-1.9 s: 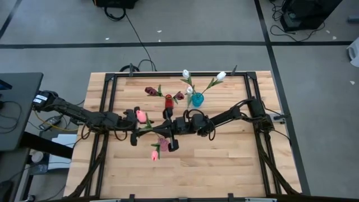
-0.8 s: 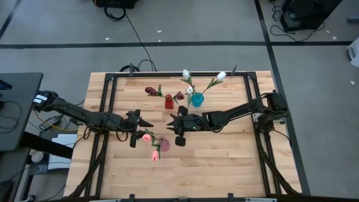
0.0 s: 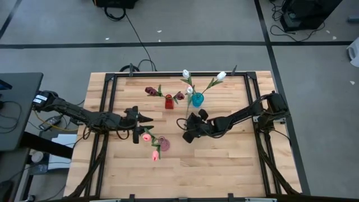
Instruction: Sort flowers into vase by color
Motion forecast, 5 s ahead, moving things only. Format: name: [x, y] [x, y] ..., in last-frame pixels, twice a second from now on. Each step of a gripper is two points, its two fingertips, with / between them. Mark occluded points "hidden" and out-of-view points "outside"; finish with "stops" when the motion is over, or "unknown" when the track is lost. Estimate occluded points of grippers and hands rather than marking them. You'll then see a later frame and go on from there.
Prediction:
pink tulip: [189, 101] [189, 101] [182, 102] [175, 112] [183, 129] [174, 127] [161, 119] [149, 110] [141, 108] [135, 107] [125, 107]
dark red tulip: [156, 93] [156, 93] [155, 94] [151, 95] [149, 95] stops
dark red tulip: [177, 98] [177, 98] [177, 98] [173, 102] [167, 108] stops
robot's left gripper: [153, 120]/[154, 126] [153, 120]/[154, 126] [153, 121]/[154, 127] [153, 121]/[154, 127] [153, 126]/[153, 132] [153, 127]/[152, 133] [149, 125]/[148, 132] [144, 111]/[144, 118] [152, 109]/[153, 117] [157, 110]/[157, 116] [149, 113]/[149, 113]
robot's right gripper: [184, 125]/[187, 121] [184, 124]/[187, 119] [186, 125]/[188, 122] [194, 132]/[194, 132] [211, 142]/[211, 142] [209, 136]/[209, 136] [202, 135]/[202, 135] [188, 124]/[188, 124] [170, 119]/[170, 119] [164, 120]/[164, 119] [168, 126]/[168, 122]

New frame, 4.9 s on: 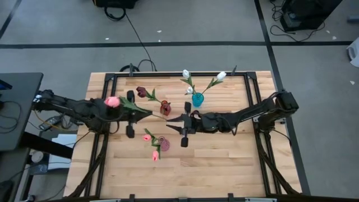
pink tulip: [130, 107] [109, 111] [105, 118] [91, 114] [106, 130] [121, 146] [133, 150] [141, 142] [150, 141] [155, 147] [156, 149]
pink tulip: [156, 151] [156, 151] [158, 151] [158, 151] [158, 151] [158, 151] [158, 151] [157, 151] [154, 154] [155, 158] [153, 158]
robot's left gripper: [153, 113]/[153, 113] [134, 124]/[134, 124] [133, 125]/[133, 125] [122, 126]/[122, 126] [138, 153]/[138, 153] [146, 147]/[146, 147] [151, 143]/[151, 143] [157, 139]/[157, 139] [160, 140]/[160, 140] [160, 142]/[160, 147] [153, 139]/[152, 145]
robot's right gripper: [166, 124]/[166, 120] [173, 133]/[173, 129] [173, 134]/[174, 130] [175, 134]/[176, 130] stops

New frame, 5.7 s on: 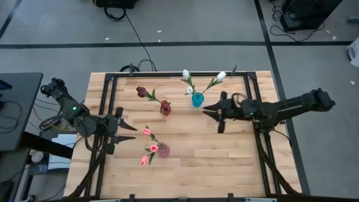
robot's left gripper: [137, 131]/[136, 137] [136, 125]/[135, 131] [139, 118]/[139, 123] [141, 112]/[142, 117] [141, 108]/[142, 113] stops
robot's right gripper: [201, 113]/[202, 109] [214, 108]/[214, 105] [224, 100]/[224, 98] [223, 101]/[223, 99] [222, 105]/[221, 103] [229, 101]/[229, 99] [233, 92]/[233, 90] stops

